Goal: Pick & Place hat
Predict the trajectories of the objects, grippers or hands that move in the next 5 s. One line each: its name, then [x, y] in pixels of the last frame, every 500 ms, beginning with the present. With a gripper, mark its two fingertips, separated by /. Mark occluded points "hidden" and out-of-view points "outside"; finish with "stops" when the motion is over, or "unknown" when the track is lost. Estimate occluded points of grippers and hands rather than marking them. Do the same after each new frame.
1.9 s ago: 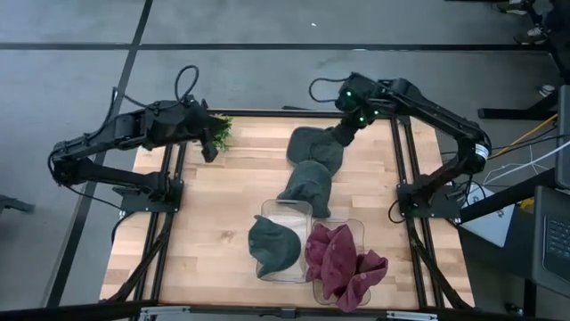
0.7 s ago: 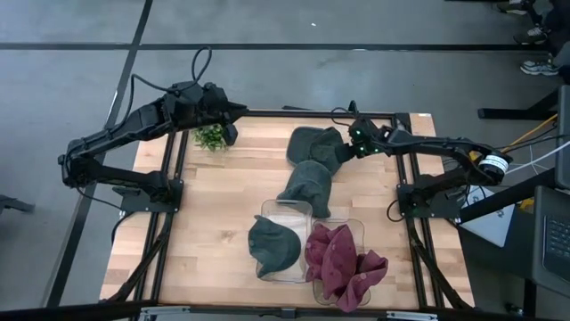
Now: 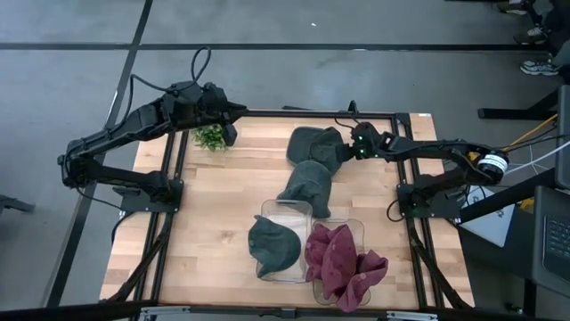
dark green cap: [314, 149] [313, 149] [305, 148] [303, 147] [298, 142] [311, 126] [315, 122] [309, 130] [303, 144] [298, 181] [294, 218]
robot's left gripper: [247, 108]/[248, 110] [245, 106]/[247, 109] [244, 104]/[245, 106] [244, 104]/[245, 106] [244, 104]/[245, 106] [243, 107]/[244, 109] [241, 110]/[242, 112] [238, 111]/[239, 114] [235, 117]/[236, 120] [220, 127]/[220, 130] [215, 130]/[215, 133]
robot's right gripper: [339, 150]/[346, 149] [335, 154]/[341, 152] [323, 153]/[328, 152] [324, 152]/[324, 152] [320, 139]/[320, 139] [325, 125]/[325, 125] [319, 113]/[319, 113] [317, 109]/[317, 109] [310, 144]/[310, 144] [299, 170]/[299, 170] [304, 215]/[304, 215]

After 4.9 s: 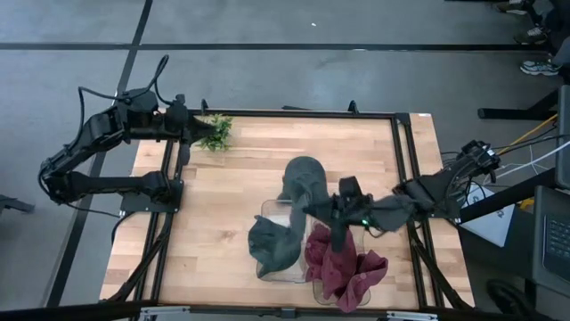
dark green cap: [296, 212] [288, 239] [293, 247] [300, 248] [287, 250] [275, 253] [267, 250] [272, 252] [275, 254] [276, 254] [276, 248]
robot's left gripper: [215, 129]/[216, 132] [214, 134]/[215, 137] [214, 134]/[214, 137] [213, 135]/[213, 138] [211, 136]/[211, 139] [208, 138]/[208, 141] stops
robot's right gripper: [304, 208]/[304, 208] [294, 238]/[294, 238] [306, 241]/[306, 241] [304, 238]/[304, 238] [284, 244]/[284, 244] [267, 242]/[267, 242] [264, 235]/[264, 235] [280, 239]/[280, 239] [297, 244]/[297, 244] [279, 242]/[279, 242] [272, 228]/[275, 226]

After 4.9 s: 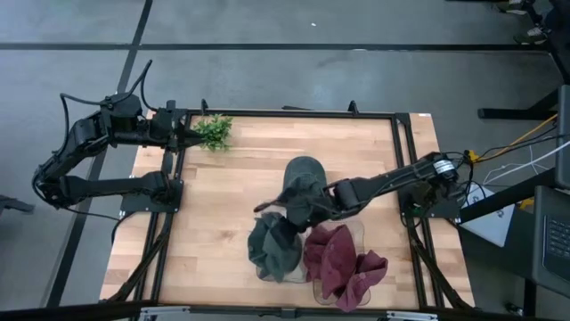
dark green cap: [305, 181] [305, 181] [305, 181] [305, 181] [305, 180] [305, 179] [305, 178] [303, 176] [297, 169] [296, 162] [286, 148]
robot's left gripper: [206, 138]/[206, 141] [206, 139]/[205, 142] [205, 139]/[205, 142] [206, 133]/[206, 135] [204, 122]/[205, 125] [204, 122]/[205, 125] [205, 123]/[206, 125] stops
robot's right gripper: [273, 230]/[275, 229] [276, 228]/[280, 224] [312, 191]/[316, 186] [329, 194]/[330, 189] [321, 198]/[320, 192] [322, 197]/[320, 191] [322, 196]/[322, 194] [318, 191]/[318, 190] [312, 173]/[312, 173] [302, 152]/[302, 152] [295, 139]/[295, 139]

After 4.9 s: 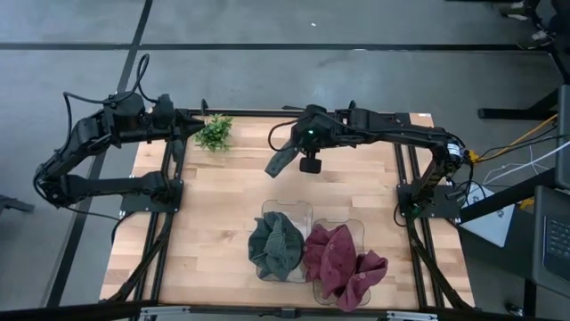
dark green cap: [289, 151] [275, 139] [278, 126] [277, 120] [276, 121] [273, 128] [273, 147] [273, 166] [273, 186] [273, 209] [287, 202]
robot's left gripper: [206, 123]/[207, 126] [236, 123]/[237, 126] [263, 134]/[263, 138] [271, 124]/[273, 136] [269, 116]/[271, 126] [259, 110]/[260, 111] [261, 119]/[261, 120] [267, 145]/[267, 146] [276, 166]/[275, 166] [274, 188]/[274, 189] [289, 178]/[289, 179]
robot's right gripper: [298, 141]/[298, 141] [286, 126]/[286, 126] [287, 113]/[287, 113] [283, 109]/[283, 109] [282, 112]/[282, 112] [280, 120]/[281, 116] [295, 132]/[297, 122] [312, 139]/[316, 130] [317, 153]/[323, 145] [317, 179]/[321, 169] [329, 188]/[330, 176]

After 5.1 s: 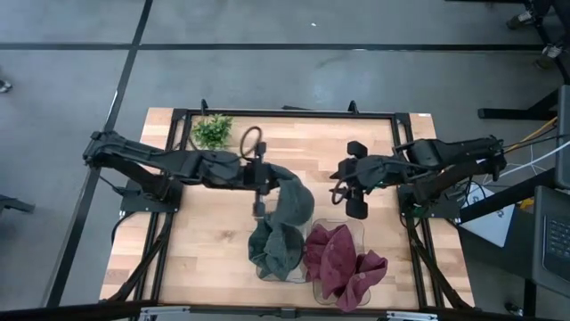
dark green cap: [290, 199] [294, 223] [281, 232] [282, 235] [290, 237] [293, 239] [294, 248] [290, 251] stops
robot's left gripper: [292, 180]/[292, 181] [293, 206]/[292, 207] [280, 219]/[280, 220] [289, 232]/[289, 233] [310, 238]/[310, 240] [315, 229]/[315, 230] [315, 245]/[315, 246] [305, 250]/[305, 251] [295, 252]/[295, 253] [288, 248]/[288, 254] [275, 228]/[276, 238]
robot's right gripper: [330, 190]/[330, 179] [337, 200]/[335, 188] stops

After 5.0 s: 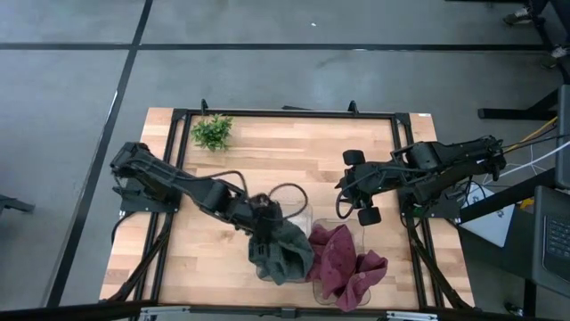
maroon cap: [362, 280] [362, 280] [362, 280] [362, 280] [362, 280] [362, 280] [362, 280] [362, 280] [358, 280] [345, 276] [336, 269]
robot's left gripper: [276, 232]/[276, 241] [284, 191]/[285, 199] [310, 203]/[310, 207] [320, 225]/[320, 225] [307, 245]/[307, 245] [289, 240]/[289, 240] [255, 213]/[255, 213] [219, 195]/[219, 195] [197, 183]/[197, 183] stops
robot's right gripper: [339, 201]/[336, 189] [339, 201]/[336, 189] [349, 235]/[343, 224] [345, 228]/[341, 217] [343, 218]/[343, 217] [343, 218]/[343, 218] [362, 232]/[362, 231] [387, 260]/[387, 260] [388, 294]/[388, 294] [370, 274]/[370, 273] [345, 248]/[345, 247]

